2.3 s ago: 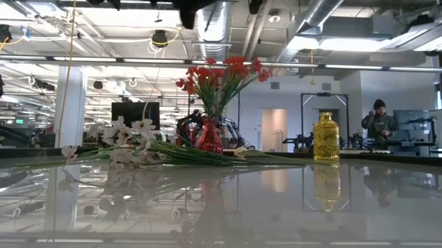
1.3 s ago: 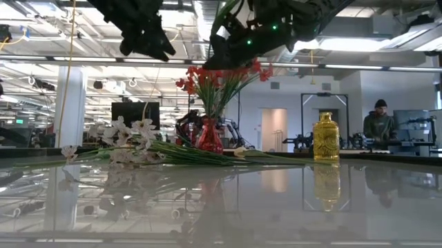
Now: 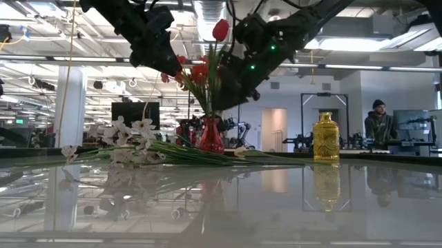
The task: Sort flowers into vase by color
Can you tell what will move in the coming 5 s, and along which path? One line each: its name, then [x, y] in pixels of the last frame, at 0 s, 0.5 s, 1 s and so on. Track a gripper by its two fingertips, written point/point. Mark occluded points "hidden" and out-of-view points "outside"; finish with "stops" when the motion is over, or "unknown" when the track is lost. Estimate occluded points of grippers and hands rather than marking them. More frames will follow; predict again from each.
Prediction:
red tulip: [215, 72] [218, 72] [218, 72] [209, 73] [200, 74] [191, 76] [188, 76] [185, 77] stops
green-stemmed pale flower: [82, 158] [82, 158] [82, 158] [79, 159] [76, 159] stops
bunch of small red flowers: [206, 90] [203, 90] [204, 90] [209, 90] [213, 91] [218, 92] stops
robot's left gripper: [176, 75]/[181, 71] [165, 110]/[165, 110] [170, 145]/[167, 149] [160, 158]/[157, 159] [159, 146]/[159, 146] [159, 107]/[159, 107] [142, 56]/[142, 56] outside outside outside outside
robot's right gripper: [214, 108]/[219, 110] [241, 86]/[245, 92] [264, 47]/[266, 55] [274, 45]/[274, 53] [274, 46]/[274, 53] [272, 44]/[272, 52] [268, 35]/[267, 43] outside outside outside outside

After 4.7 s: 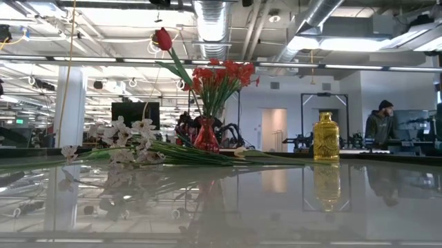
red tulip: [182, 77] [182, 77] [182, 77] [182, 77] [182, 77] [182, 77] [182, 77] [184, 76] [187, 75] [192, 73] [196, 72]
red tulip: hidden hidden hidden hidden hidden [214, 9] [201, 24] [208, 47] [211, 56] [216, 67] [222, 76]
robot's left gripper: outside outside outside outside outside outside [163, 15]/[167, 7] stops
robot's right gripper: outside outside outside outside outside [209, 9]/[209, 9] [195, 54]/[195, 54] [204, 68]/[204, 68] [205, 76]/[205, 76] [206, 80]/[208, 82] [216, 78]/[219, 81]

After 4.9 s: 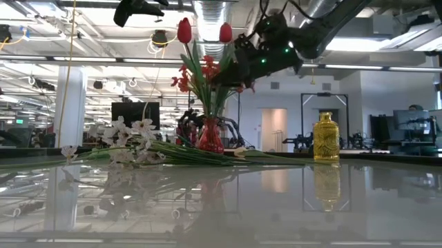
red tulip: [220, 76] [230, 79] [230, 79] [229, 78] [249, 65] [270, 53] [279, 55] [278, 45] [271, 10] [242, 14] hidden
pale yellow tulip: [278, 157] [278, 157] [278, 157] [278, 157] [275, 133] [272, 109] [274, 83] [285, 44] [299, 9] [314, 4] [304, 6]
robot's left gripper: [164, 14]/[168, 6] [163, 16]/[167, 9] [164, 28]/[168, 21] [163, 37]/[167, 30] [163, 38]/[167, 31] [163, 38]/[167, 31] [166, 35]/[170, 28] [172, 34]/[175, 26] outside outside outside
robot's right gripper: [212, 80]/[215, 83] [244, 83]/[246, 86] [272, 110]/[273, 114] [271, 156]/[277, 157] [278, 161]/[279, 161] [277, 119]/[277, 119] [275, 100]/[275, 100] [278, 47]/[278, 48] outside outside outside

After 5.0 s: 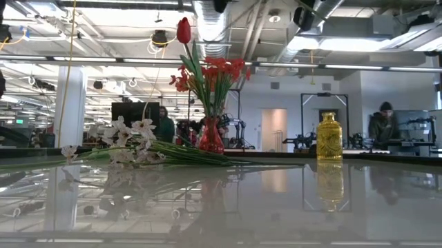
red tulip: hidden [277, 59] [304, 135] [314, 166] [314, 166] [314, 166] [314, 166] [314, 166] [273, 93] [238, 7] [218, 21]
pale yellow tulip: [304, 6] [307, 10] [296, 20] [325, 58] [330, 108] [325, 161] [328, 161] stops
robot's left gripper: outside [262, 6]/outside outside outside outside outside outside outside outside outside outside
robot's right gripper: outside outside [285, 15]/[285, 16] [314, 60]/[314, 60] [327, 100]/[329, 102] [332, 74]/[323, 82] [319, 132]/[299, 127] [296, 167]/[278, 162] [280, 122]/[278, 122] [232, 9]/[232, 9] [215, 42]/[215, 42]

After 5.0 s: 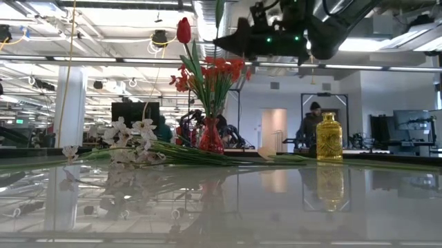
red tulip: [218, 21] [213, 43] [221, 68] [225, 78] stops
pale yellow tulip: [331, 162] [331, 162] [331, 162] [331, 162] [331, 162] [331, 162] [331, 162] [330, 161] [323, 127] [311, 63] [312, 53]
robot's left gripper: outside outside outside outside outside outside outside [157, 20]/[157, 10] [142, 7]/outside [132, 17]/[135, 9] [149, 32]/[153, 25]
robot's right gripper: [215, 42]/[215, 42] [210, 61]/[210, 61] [210, 71]/[214, 74] [223, 77]/[228, 84] [267, 82]/[271, 91] [299, 113]/[305, 121] [315, 150]/[324, 151] [320, 175]/[327, 174] [318, 131]/[318, 131] [303, 47]/[303, 47] [314, 54]/[314, 54]

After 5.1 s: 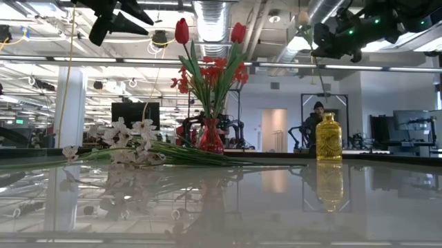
pale yellow tulip: [314, 54] [315, 69] [316, 84] [317, 94] stops
green-stemmed pale flower: [73, 160] [73, 160] [73, 160] [73, 160] [73, 160] [73, 160] [80, 151] [99, 104] [129, 40] [145, 10] hidden
robot's left gripper: [149, 32]/[154, 24] [146, 8]/outside outside [148, 14]/[150, 4] [106, 107]/[117, 103] [85, 154]/[103, 152] [80, 163]/[80, 163] [117, 95]/[117, 95] [137, 16]/[137, 16] outside outside
robot's right gripper: [313, 55]/[313, 55] [310, 66]/[310, 66] [311, 75]/[313, 76] [316, 76]/[326, 80] [316, 52]/[322, 61] [311, 57]/[315, 66] [309, 61]/[312, 70] [307, 52]/[311, 62] [300, 9]/[302, 23] outside/[281, 7] outside

